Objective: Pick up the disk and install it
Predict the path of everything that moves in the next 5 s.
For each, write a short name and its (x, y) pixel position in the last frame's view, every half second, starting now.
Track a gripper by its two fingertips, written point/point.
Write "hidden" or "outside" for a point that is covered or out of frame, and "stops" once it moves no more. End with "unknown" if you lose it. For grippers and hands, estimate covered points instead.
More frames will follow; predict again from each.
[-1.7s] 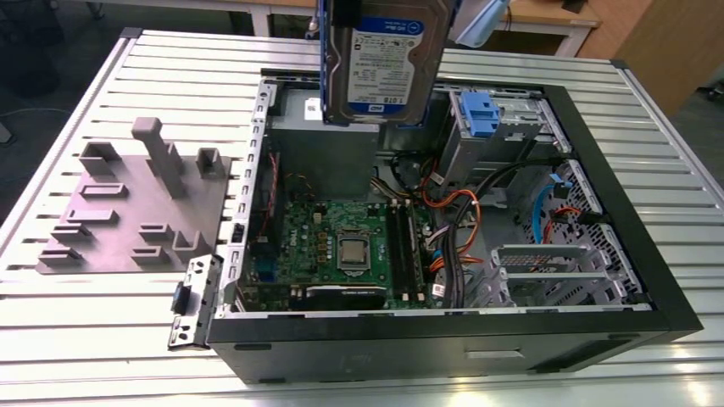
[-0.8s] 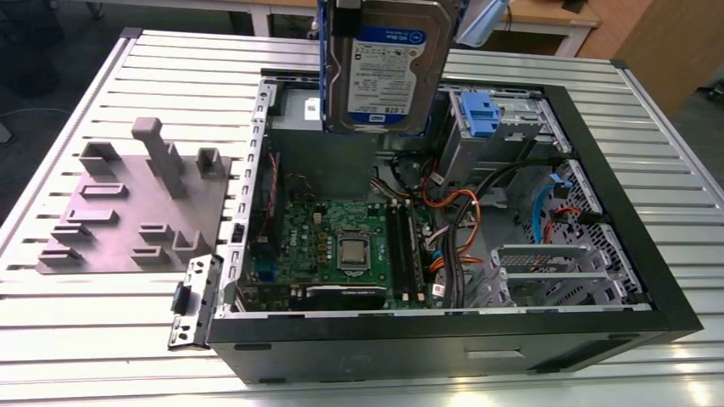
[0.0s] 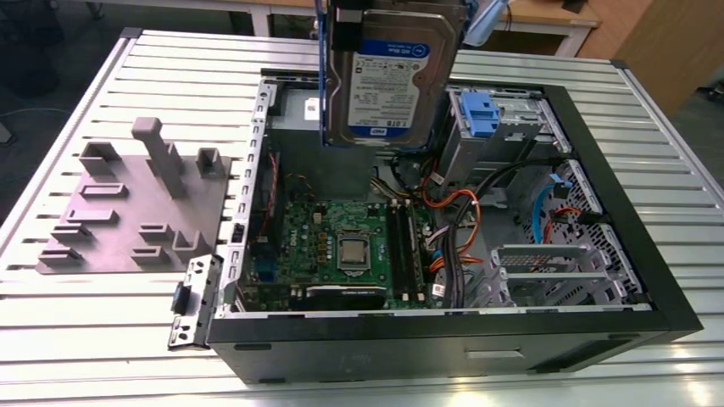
hard disk in blue caddy: (391, 71) (400, 78) (408, 85) (416, 92) (420, 103) (423, 118) (427, 130) (430, 141) (431, 149) stops
gripper: (344, 28)/(344, 47) (344, 39)/(344, 59) (352, 44)/(352, 64) (369, 47)/(370, 68) (371, 60)/(372, 82) (372, 73)/(373, 96) (373, 85)/(374, 110) (373, 95)/(375, 121) (375, 105)/(377, 132) stops

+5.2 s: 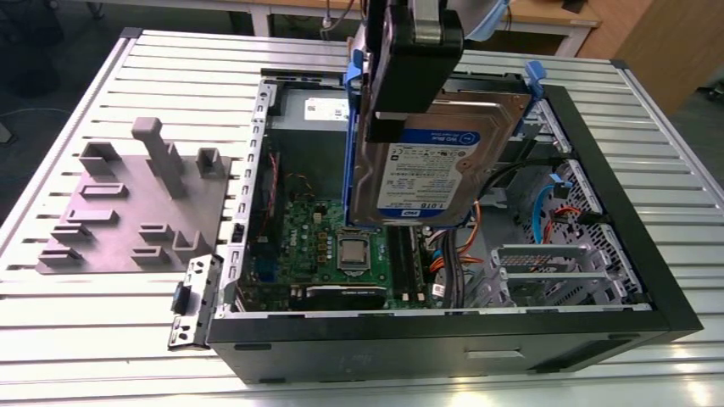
hard disk in blue caddy: (433, 153) (447, 155) (460, 158) (474, 161) (488, 165) (502, 171) (516, 176) (530, 182) (546, 187) (562, 192) (579, 197)
gripper: (376, 107)/(378, 134) (377, 107)/(379, 134) (399, 110)/(403, 137) (424, 114)/(429, 141) (432, 124)/(438, 152) (448, 131)/(455, 158) (465, 135)/(473, 163) (481, 140)/(490, 168) (501, 146)/(510, 174) (521, 153)/(532, 180) (540, 159)/(552, 187)

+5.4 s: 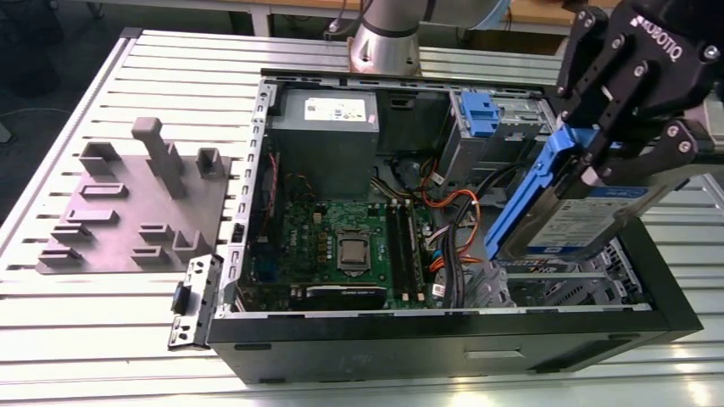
hard disk in blue caddy: (592, 201) (596, 204) (601, 207) (604, 210) (602, 213) (600, 216) (593, 222) (571, 241) (548, 259) (526, 278) (526, 278)
gripper: (555, 164)/(568, 191) (567, 167)/(580, 195) (571, 171)/(584, 198) (573, 174)/(586, 201) (571, 178)/(584, 205) (569, 181)/(582, 208) (566, 185)/(579, 212) (566, 186)/(578, 213) (566, 186)/(578, 213) (563, 184)/(579, 218) (558, 191)/(573, 224)

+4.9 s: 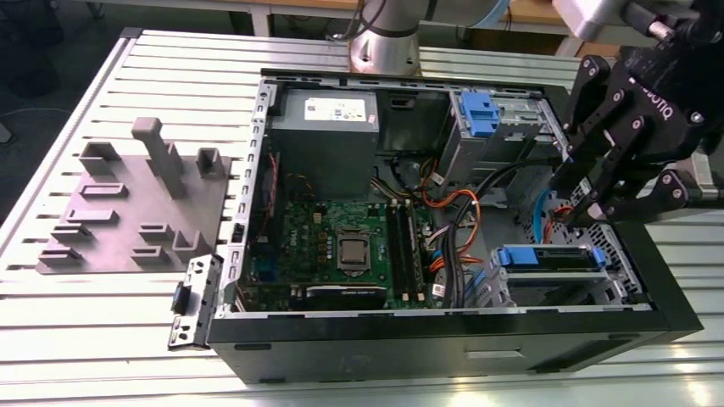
gripper: (559, 189)/(574, 223) (555, 200)/(566, 226) (554, 216)/(556, 221) (550, 224)/(550, 225) (545, 229)/(545, 230) (541, 235)/(541, 235) (539, 237)/(539, 238) (538, 238)/(539, 239) (538, 238)/(539, 239) (542, 238)/(542, 239) (551, 238)/(551, 239)

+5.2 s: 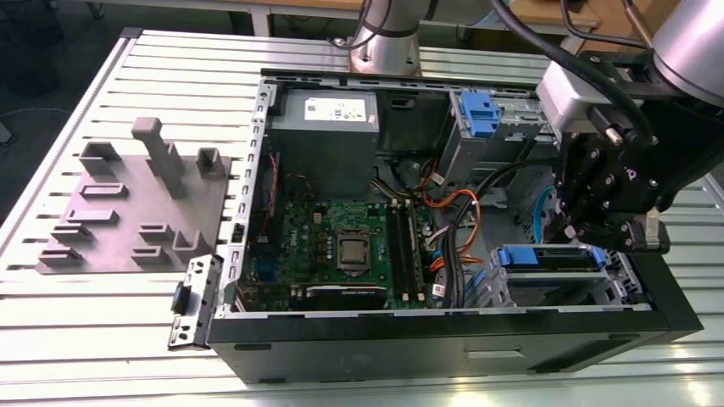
gripper: (555, 238)/(555, 239) (564, 239)/(565, 239) (567, 239)/(567, 239) (573, 239)/(573, 239) (587, 239)/(587, 240) (594, 239)/(595, 240) (596, 239)/(596, 240) (597, 239)/(597, 240) (599, 239)/(599, 240) (597, 235)/(597, 235) (596, 228)/(596, 229)

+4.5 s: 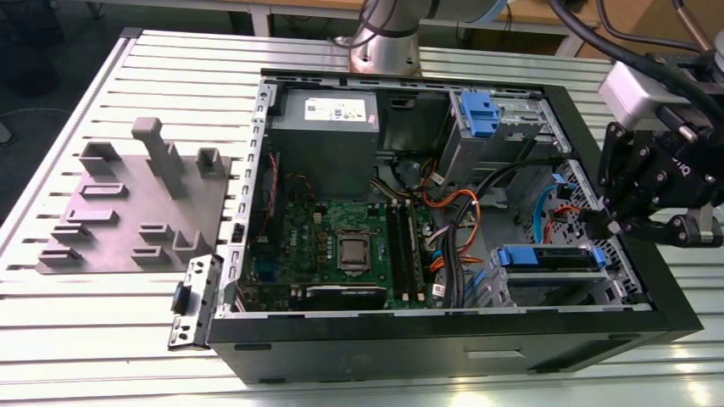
gripper: (597, 235)/(597, 235) (596, 228)/(596, 229) (596, 222)/(596, 222) (592, 218)/(592, 218) (589, 214)/(589, 214) (590, 213)/(590, 214) (590, 214)/(590, 214) (588, 210)/(591, 216) (585, 206)/(591, 217) stops

